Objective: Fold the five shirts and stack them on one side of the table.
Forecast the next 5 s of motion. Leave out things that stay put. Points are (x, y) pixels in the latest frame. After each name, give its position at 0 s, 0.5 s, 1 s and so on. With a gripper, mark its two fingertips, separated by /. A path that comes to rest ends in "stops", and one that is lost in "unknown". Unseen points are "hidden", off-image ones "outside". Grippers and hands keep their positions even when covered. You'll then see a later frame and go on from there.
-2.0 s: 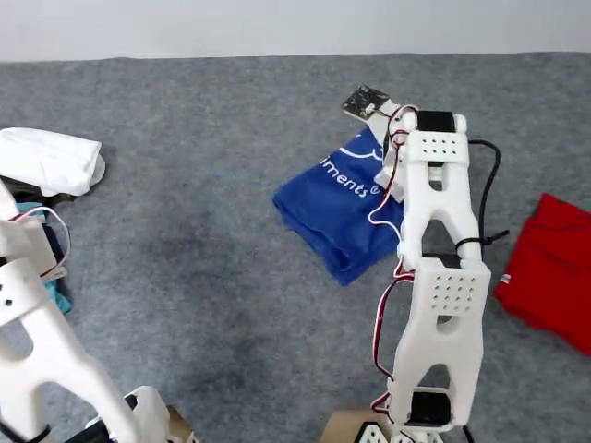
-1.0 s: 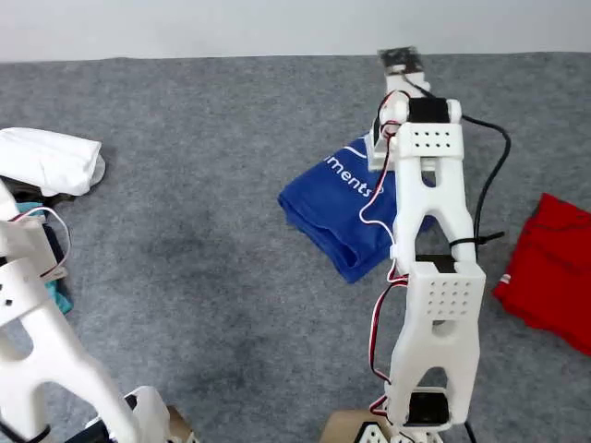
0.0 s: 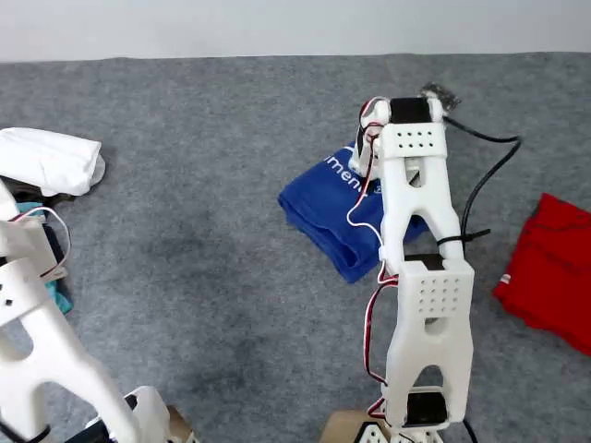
blue shirt with white lettering: (361, 204) (361, 204) (361, 199) (360, 198) (366, 191) (421, 190) (477, 204) (505, 208) (534, 212) (553, 236) (571, 266)
right gripper: (377, 179)/(413, 199) (368, 203)/(406, 234) (367, 198)/(393, 217) (369, 197)/(383, 206) (383, 188)/(392, 194) (441, 173)/(450, 176) (497, 185)/(507, 187) (525, 191)/(535, 193) (553, 197)/(563, 199) outside outside

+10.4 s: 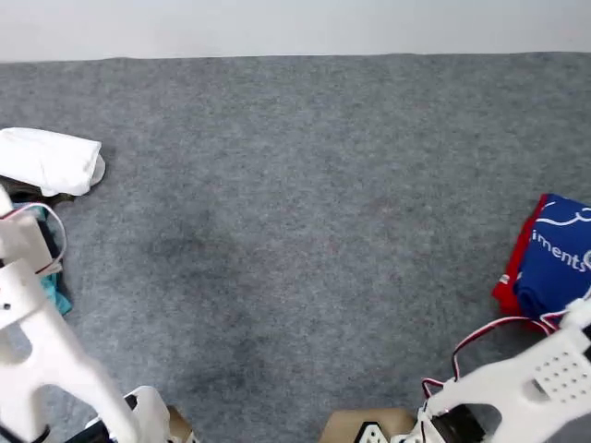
teal shirt with black print: (23, 259) (23, 259) (23, 259) (23, 259) (19, 235) (70, 172) (163, 155) (187, 220) (170, 231) (166, 234) (166, 234)
left gripper: (54, 252)/(41, 256) (52, 247)/(31, 249) (55, 249)/(24, 248) (51, 251)/(24, 250) (25, 209)/(18, 211) (44, 101)/(37, 104) (114, 69)/(100, 70) (141, 184)/(120, 183) (83, 238)/(46, 233) (45, 268)/(13, 260) (44, 270)/(11, 263)
right gripper: outside outside (533, 269)/(545, 269) (521, 286)/(533, 285) (519, 288)/(531, 287) (517, 291)/(529, 289) (517, 291)/(529, 289) (517, 291)/(529, 289) (424, 272)/(433, 265) (310, 244)/(325, 225) (263, 239)/(270, 208)

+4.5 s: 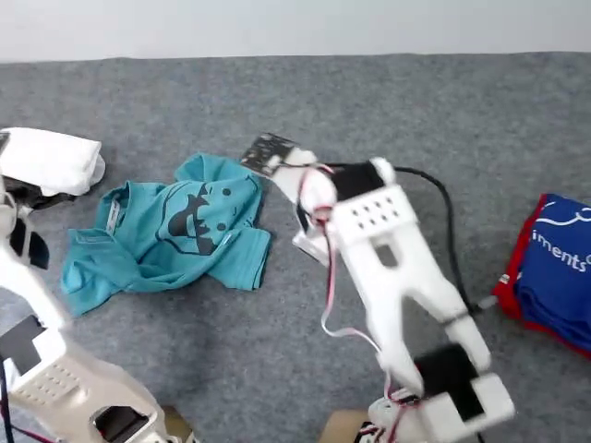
teal shirt with black print: (166, 234) (166, 234) (166, 234) (166, 235) (166, 236) (166, 236) (168, 237) (169, 237) (169, 237) (174, 238) (183, 235)
left gripper: (45, 268)/(13, 260) (44, 270)/(11, 263) (43, 270)/(11, 263) (44, 271)/(12, 263) (45, 271)/(12, 264) (45, 271)/(13, 264) (59, 274)/(27, 268) (63, 280)/(31, 274) (71, 294)/(39, 289) (88, 287)/(56, 277) (114, 265)/(83, 249)
right gripper: (310, 244)/(325, 225) (263, 239)/(270, 208) (241, 240)/(245, 204) (236, 238)/(240, 209) (234, 236)/(237, 215) (232, 234)/(234, 221) (236, 234)/(237, 224) (237, 235)/(238, 226) (237, 235)/(238, 225) (253, 229)/(254, 219) (276, 218)/(279, 209)

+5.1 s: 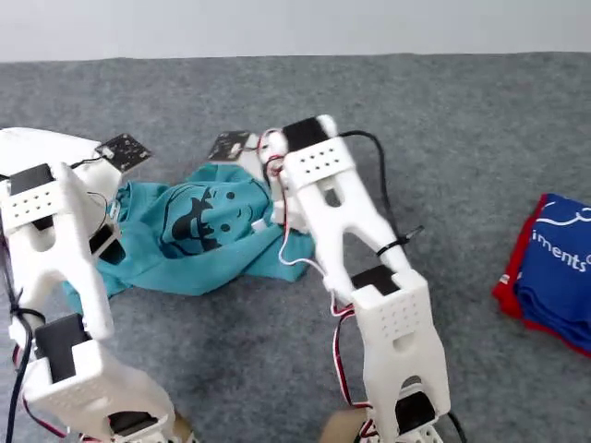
teal shirt with black print: (185, 234) (187, 234) (189, 234) (189, 234) (189, 234) (189, 234) (189, 234) (189, 234) (183, 225) (185, 201) (207, 176)
left gripper: (120, 260)/(89, 243) (110, 254)/(79, 238) (101, 247)/(69, 233) (101, 245)/(70, 230) (103, 243)/(77, 226) (90, 229)/(74, 221) (93, 243)/(69, 226) (91, 238)/(76, 227) (73, 210)/(65, 206) (47, 156)/(38, 153) (25, 90)/(14, 90)
right gripper: (281, 216)/(284, 207) (285, 214)/(287, 205) (288, 213)/(291, 204) (288, 213)/(291, 204) (285, 215)/(288, 206) (285, 215)/(288, 206) (285, 215)/(288, 206) (285, 215)/(288, 206) (301, 197)/(304, 188) (348, 166)/(353, 157) (440, 138)/(448, 129)

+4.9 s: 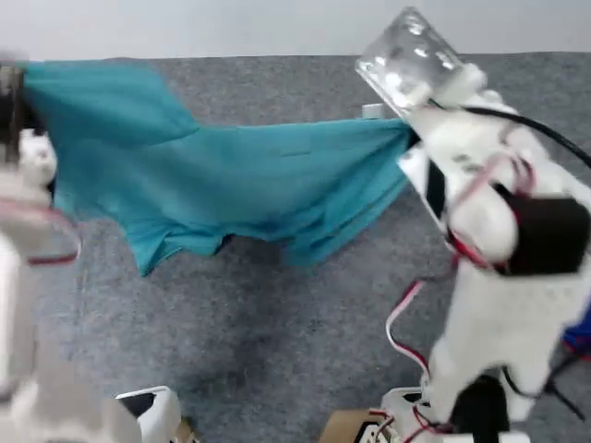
teal shirt with black print: (202, 170) (226, 203) (248, 236) (147, 300) (46, 365) (115, 272) (137, 265) (131, 277) (116, 285) stops
left gripper: (25, 90)/(14, 90) outside outside outside outside (5, 74)/(0, 81) (54, 162)/(43, 162) (34, 200)/(23, 200) (4, 224)/(0, 228) outside outside
right gripper: (412, 141)/(419, 132) (552, 125)/(563, 117) outside outside (568, 162)/(588, 147) (522, 189)/(559, 166) (374, 224)/(395, 198) (279, 211)/(294, 183) (216, 220)/(226, 190) (184, 251)/(189, 218) (181, 261)/(185, 228)

